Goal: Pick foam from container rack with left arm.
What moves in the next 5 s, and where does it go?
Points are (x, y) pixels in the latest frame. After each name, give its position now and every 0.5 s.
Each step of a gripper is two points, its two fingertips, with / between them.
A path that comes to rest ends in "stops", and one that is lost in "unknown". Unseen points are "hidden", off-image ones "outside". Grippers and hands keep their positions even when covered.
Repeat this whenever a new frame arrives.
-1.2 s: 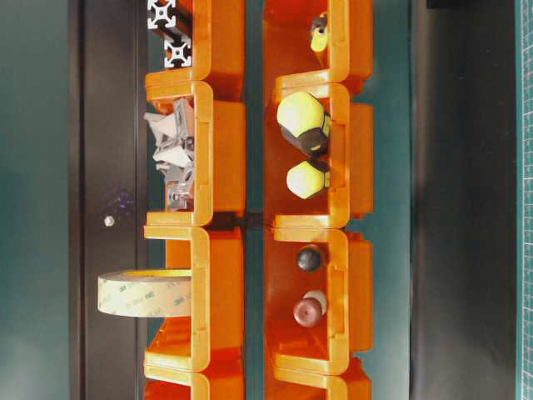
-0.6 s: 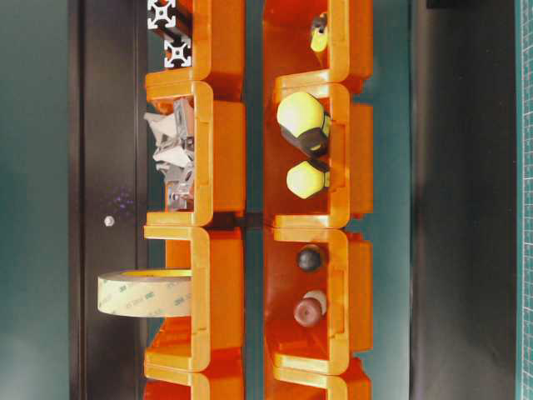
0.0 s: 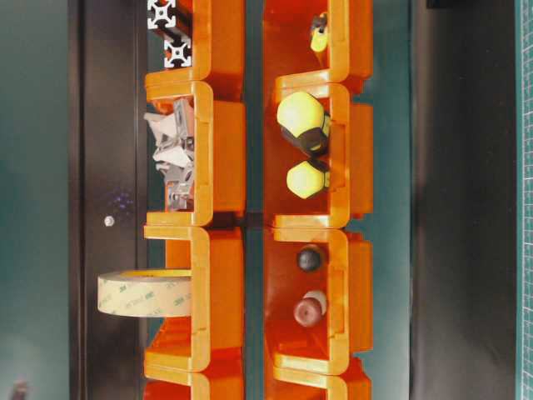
roll of foam tape: (160, 293) (160, 293) (160, 293) (147, 288) (102, 281) (12, 282) (45, 284) (71, 285) hidden hidden hidden
left gripper: (22, 383)/(79, 398) (47, 323)/(105, 360) (71, 262)/(130, 320) (80, 240)/(121, 291) (80, 240)/(97, 273) outside outside (77, 284)/(63, 334) (163, 304)/(161, 354) (249, 325)/(258, 374) (310, 343)/(324, 391)

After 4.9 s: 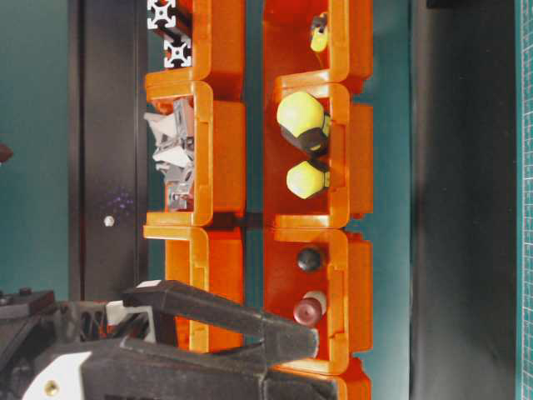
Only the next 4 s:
left gripper: (317, 342)/(336, 390) (280, 348)/(281, 396) (258, 352)/(248, 398) outside outside outside outside outside outside

